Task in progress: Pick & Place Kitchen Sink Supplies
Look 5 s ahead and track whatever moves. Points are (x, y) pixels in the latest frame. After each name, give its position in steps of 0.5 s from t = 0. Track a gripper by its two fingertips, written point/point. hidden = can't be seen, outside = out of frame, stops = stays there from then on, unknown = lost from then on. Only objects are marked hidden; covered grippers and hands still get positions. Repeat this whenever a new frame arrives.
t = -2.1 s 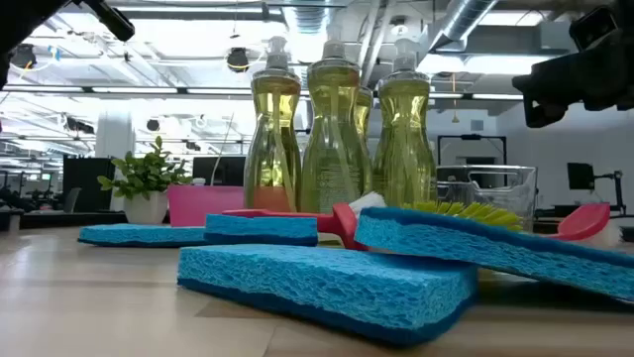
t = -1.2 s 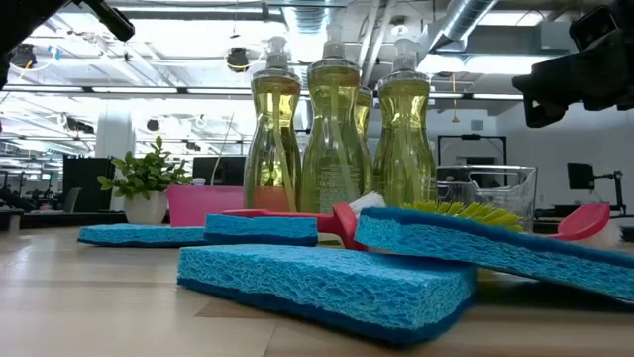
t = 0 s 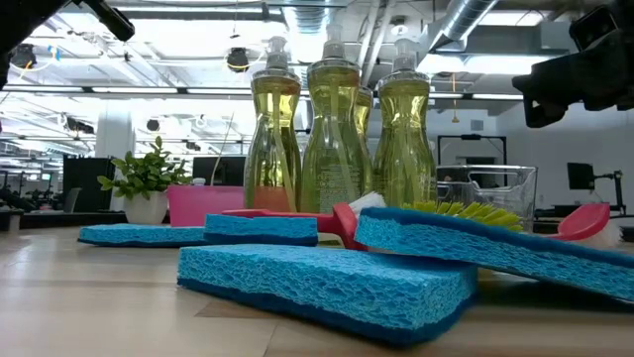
left gripper: (129, 38)/(117, 0) (130, 42)/(121, 0) (133, 63)/(141, 0) outside outside outside (172, 7)/(176, 0) (169, 6)/(173, 0) (166, 5)/(170, 0) stops
right gripper: (513, 81)/(530, 123) (513, 81)/(530, 123) (502, 83)/(498, 97) (505, 42)/(512, 87) (510, 0)/(532, 81) (507, 0)/(524, 68) (503, 0)/(517, 56) (472, 7)/(479, 48) (442, 14)/(441, 41) (423, 19)/(417, 41) (421, 21)/(415, 51)

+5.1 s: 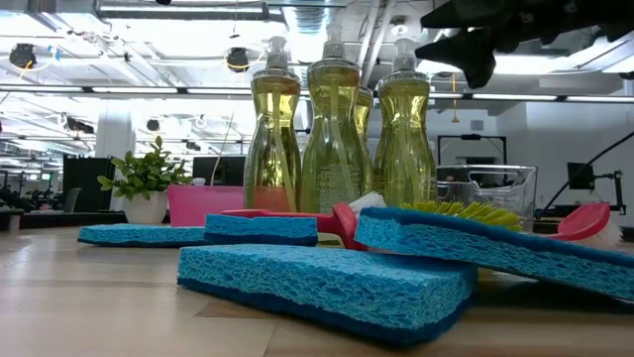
yellow dish soap bottle: (404, 147) (404, 147) (404, 147) (404, 141) (404, 136) (403, 123) (400, 81) (396, 39) (391, 32) (376, 75) (342, 112)
right gripper: (421, 22)/(415, 53) (410, 39)/(415, 61) (398, 57)/(415, 69) (392, 52)/(408, 63) (386, 48)/(400, 56) (381, 45)/(394, 51) outside outside outside (360, 19)/(374, 21) (327, 47)/(341, 53)

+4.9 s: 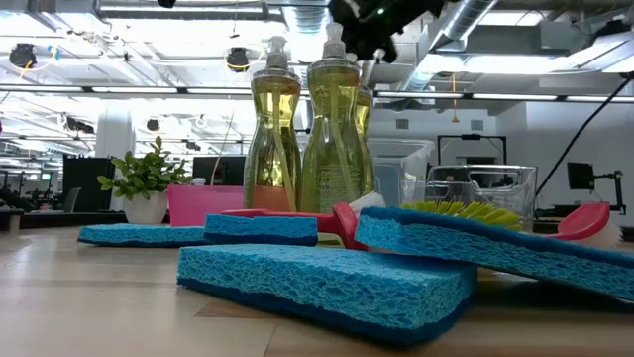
yellow dish soap bottle: (345, 107) (331, 132) (325, 149) (330, 157) (333, 161) (335, 164) hidden hidden hidden hidden hidden
right gripper: (330, 42)/(343, 48) (318, 69)/(333, 73) (310, 87)/(326, 91) (317, 95)/(333, 99) (321, 100)/(337, 104) (322, 104)/(344, 108) (320, 107)/(353, 111) (323, 106)/(355, 110) (326, 105)/(356, 109) (360, 79)/(388, 84) (400, 46)/(427, 53)

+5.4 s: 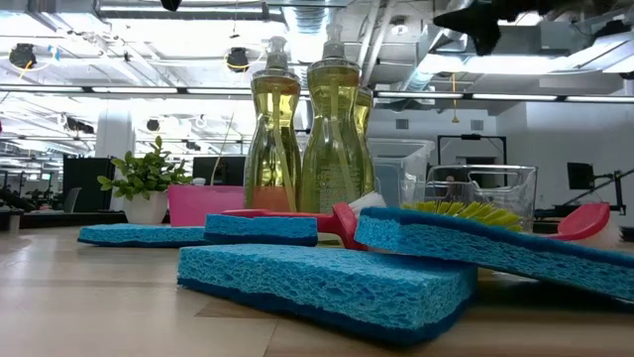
yellow dish soap bottle: (351, 153) (351, 153) (351, 153) (351, 153) (351, 153) (351, 153) (352, 151) (355, 147) (358, 143) (366, 113) (382, 58)
right gripper: (433, 20)/(458, 28) (407, 35)/(425, 47) (382, 51)/(392, 65) (360, 63)/(364, 80) (354, 59)/(358, 78) (347, 56)/(351, 76) (346, 56)/(352, 73) (349, 57)/(357, 70) (352, 59)/(362, 67) (363, 36)/(376, 40) (386, 0)/(400, 0)

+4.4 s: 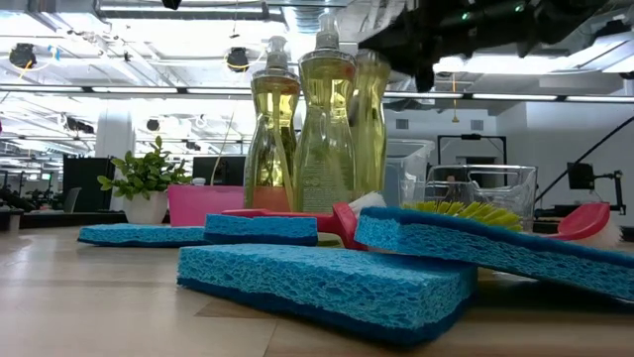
yellow dish soap bottle: (363, 125) (381, 64) (383, 34) (383, 65) (383, 97) (375, 120) (372, 152) (374, 159) (375, 167) stops
right gripper: (358, 45)/(371, 50) (386, 0)/(400, 0) outside outside (371, 40)/(384, 43) (358, 66)/(372, 68) (351, 98)/(364, 99) (357, 108)/(371, 107) (364, 118)/(379, 115) (372, 118)/(387, 117) (374, 71)/(385, 81)

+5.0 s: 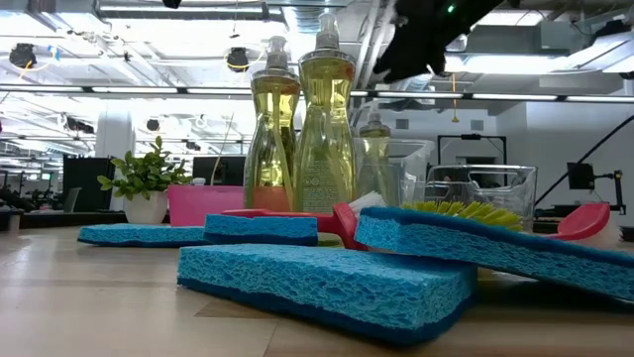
yellow dish soap bottle: (326, 139) (326, 139) (326, 139) (326, 139) (324, 138) (322, 138) (323, 138) (332, 134) (344, 116) (351, 92) (359, 68)
blue sponge: (331, 289) (331, 289) (331, 289) (331, 289) (331, 289) (331, 289) (331, 290) (332, 304) stops
blue sponge: (495, 250) (495, 250) (495, 250) (495, 250) (495, 250) (495, 250) (495, 250) (508, 251) stops
blue sponge: (261, 230) (261, 230) (261, 230) (261, 230) (261, 230) (261, 230) (261, 230) (242, 233) stops
blue sponge: (147, 235) (147, 235) (147, 235) (147, 235) (147, 235) (147, 235) (147, 235) (123, 236) stops
green-bristled dish brush: (451, 228) (451, 228) (451, 228) (451, 228) (451, 228) (451, 228) (453, 229) (485, 237) stops
right gripper: (374, 71)/(385, 81) (390, 0)/(411, 2) (367, 12)/(395, 17) (343, 20)/(372, 32) (314, 18)/(336, 43) (293, 38)/(330, 46) (295, 44)/(328, 46) (303, 38)/(331, 39) (313, 13)/(339, 22) outside outside

